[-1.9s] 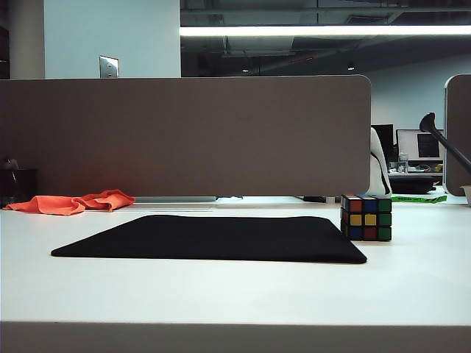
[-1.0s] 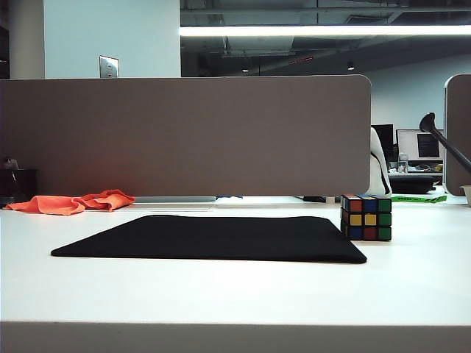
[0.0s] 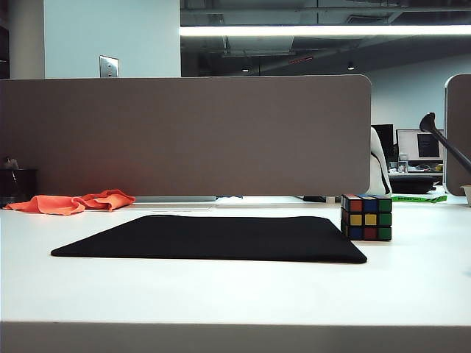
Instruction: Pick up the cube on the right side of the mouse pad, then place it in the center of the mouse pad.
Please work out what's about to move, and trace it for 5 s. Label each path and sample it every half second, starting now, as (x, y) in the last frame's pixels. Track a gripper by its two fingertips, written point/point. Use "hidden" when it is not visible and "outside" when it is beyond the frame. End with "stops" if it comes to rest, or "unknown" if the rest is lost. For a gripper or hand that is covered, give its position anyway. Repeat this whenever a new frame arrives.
robot's right gripper: outside (387, 104)/(407, 104) (323, 154)/(373, 154) (328, 173)/(383, 170) (335, 194)/(391, 192) (332, 206)/(388, 206) (333, 216)/(388, 216) (337, 222)/(393, 221) (339, 224)/(393, 223) (344, 224)/(385, 224) (343, 224)/(384, 224)

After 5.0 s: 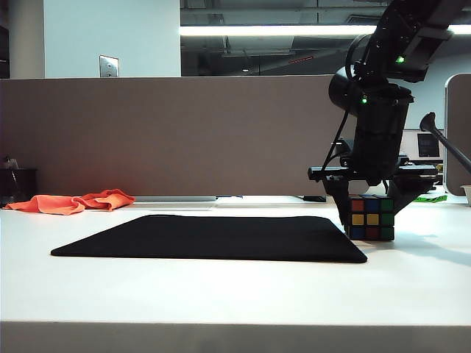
Rubik's cube: (369, 218) (357, 200) (284, 183) (222, 178) (225, 189) (230, 208) (231, 212) (231, 212) (235, 212) (223, 213) (219, 212)
robot's right gripper: (343, 224)/(384, 224) (335, 194)/(374, 195) (264, 148)/(298, 156) (201, 168)/(235, 176) (199, 172)/(232, 179) (207, 187)/(244, 189) (206, 182)/(242, 183) (207, 188)/(250, 191) (209, 204)/(254, 207) (197, 213)/(241, 216) (198, 215)/(242, 216)

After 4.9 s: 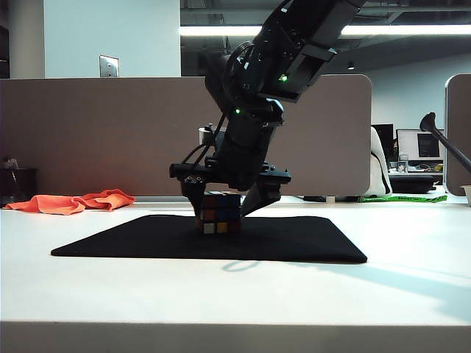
robot's right gripper: (195, 215)/(239, 216) (202, 214)/(239, 216) (202, 214)/(240, 219) (195, 220)/(240, 226) (206, 156)/(251, 163) (261, 108)/(263, 108) (298, 82)/(300, 82) (409, 87)/(412, 87) outside outside outside

